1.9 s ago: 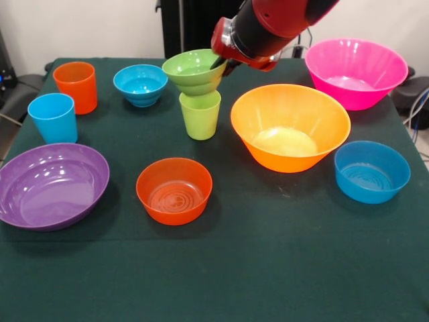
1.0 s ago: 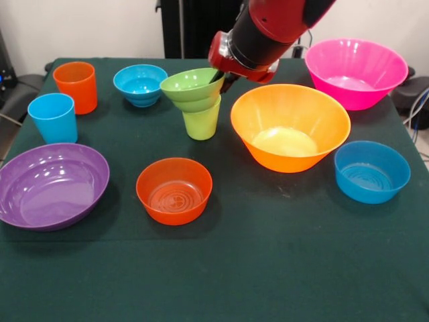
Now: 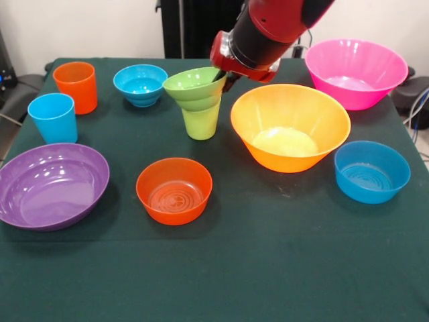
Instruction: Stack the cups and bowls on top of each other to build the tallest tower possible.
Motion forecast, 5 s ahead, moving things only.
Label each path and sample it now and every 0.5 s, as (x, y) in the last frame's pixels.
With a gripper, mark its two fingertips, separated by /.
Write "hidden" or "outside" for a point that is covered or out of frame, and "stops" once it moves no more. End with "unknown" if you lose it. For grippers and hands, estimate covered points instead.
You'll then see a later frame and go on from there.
green bowl: (195, 89) (199, 89) (201, 87) (204, 75) (204, 74) (201, 74) (198, 71) (197, 73) (195, 85) stops
gripper: (220, 89)/(220, 89) (225, 90)/(225, 90) (227, 89)/(227, 89) (230, 76)/(230, 76) (230, 74)/(230, 74) (227, 74)/(227, 74) (223, 72)/(223, 72) (222, 74)/(222, 74) (220, 86)/(220, 86) stops

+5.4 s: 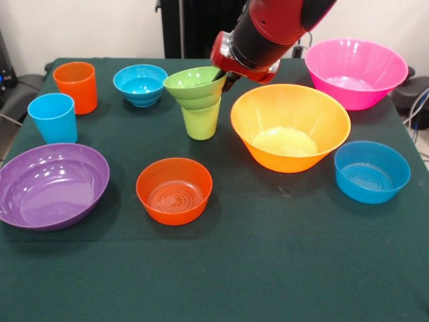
green bowl: (195, 88) (195, 87) (195, 86) (195, 85) (194, 83) (193, 83) (190, 82) (190, 80) (193, 79) stops
gripper: (220, 88)/(220, 88) (220, 87)/(220, 87) (220, 87)/(220, 87) (220, 86)/(220, 86) (220, 84)/(220, 84) (219, 84)/(219, 84) (214, 83)/(214, 83) (215, 81)/(215, 81) (218, 80)/(218, 80) stops

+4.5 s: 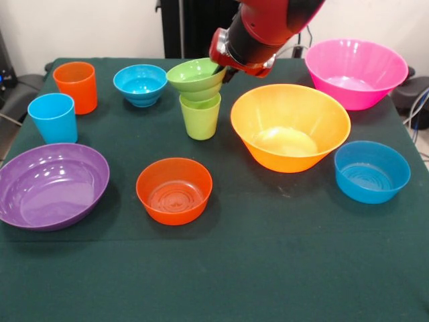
gripper: (221, 79)/(221, 79) (221, 79)/(221, 79) (222, 78)/(222, 78) (222, 84)/(222, 84) (222, 84)/(222, 84) (221, 83)/(221, 83) (220, 82)/(220, 82) (220, 82)/(215, 80) (228, 85)/(208, 78) stops

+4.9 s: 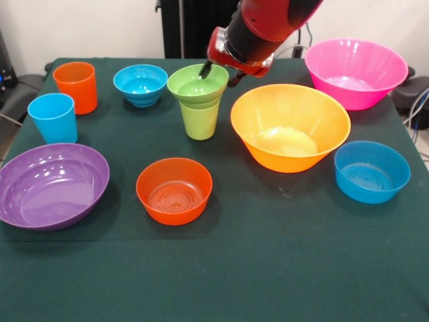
gripper: (229, 84)/(208, 77) (231, 81)/(210, 74) (231, 79)/(210, 72) (236, 83)/(214, 75) (242, 79)/(220, 72) (251, 69)/(228, 61) (265, 59)/(240, 51) (255, 53)/(228, 44) (189, 44)/(161, 33) (146, 58)/(118, 46) (159, 69)/(129, 60)

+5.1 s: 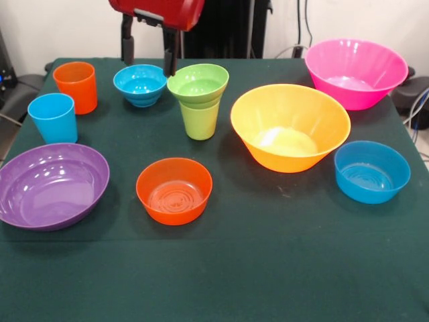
gripper: (164, 72)/(134, 62) (171, 78)/(140, 69) (164, 78)/(132, 70) (166, 82)/(134, 74) (177, 88)/(144, 81) (174, 89)/(141, 81) (168, 88)/(135, 81) (168, 91)/(135, 83) (166, 95)/(133, 87) (162, 98)/(128, 90) (160, 100)/(125, 93)

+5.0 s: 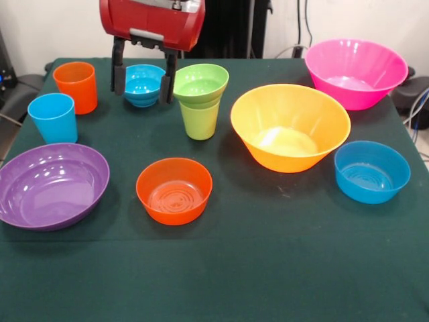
gripper: (160, 100)/(125, 93) (151, 105)/(116, 98) (157, 111)/(122, 105) (167, 120)/(132, 115) (176, 143)/(142, 139) (180, 155)/(148, 151) (186, 163)/(155, 159) (179, 167)/(152, 163) (164, 165)/(138, 160) (154, 166)/(129, 161) (155, 168)/(129, 163)

